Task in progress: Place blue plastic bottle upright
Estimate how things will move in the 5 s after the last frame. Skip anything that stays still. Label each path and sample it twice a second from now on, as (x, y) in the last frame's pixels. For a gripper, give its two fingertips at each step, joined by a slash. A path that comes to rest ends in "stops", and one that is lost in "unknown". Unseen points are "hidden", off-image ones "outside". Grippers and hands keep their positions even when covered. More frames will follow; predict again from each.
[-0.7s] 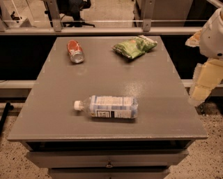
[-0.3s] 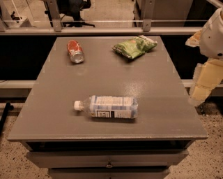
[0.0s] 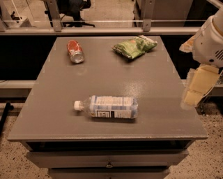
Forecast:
clear plastic bottle with blue label: (107, 107) (107, 107) (107, 107) (107, 107) (107, 107) (107, 105) (107, 103) (109, 92) (114, 84) (120, 74) (127, 75)
robot gripper with yellow fingers: (186, 107)/(181, 49) (155, 125)/(157, 69) (131, 135)/(136, 83) (114, 137)/(121, 90) (104, 134)/(112, 91) (102, 124)/(108, 93) (99, 115)/(105, 95) (100, 102)/(105, 83) (103, 92)/(109, 74) (108, 83)/(114, 65) (117, 85)/(124, 66)

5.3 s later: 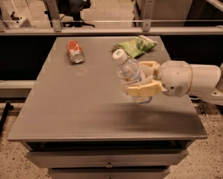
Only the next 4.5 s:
clear plastic bottle with blue label: (133, 77) (137, 82) (138, 86) (140, 85) (146, 85) (149, 85) (145, 82) (144, 81) (149, 83) (142, 81)
robot gripper with yellow fingers: (125, 89)/(131, 69) (127, 93)/(135, 74) (128, 94)/(136, 78) (131, 92)/(140, 78) (136, 92)/(145, 79) (142, 96)/(150, 79) (146, 104)/(152, 74) (151, 111)/(155, 71) (157, 115)/(161, 70) (165, 113)/(164, 67)

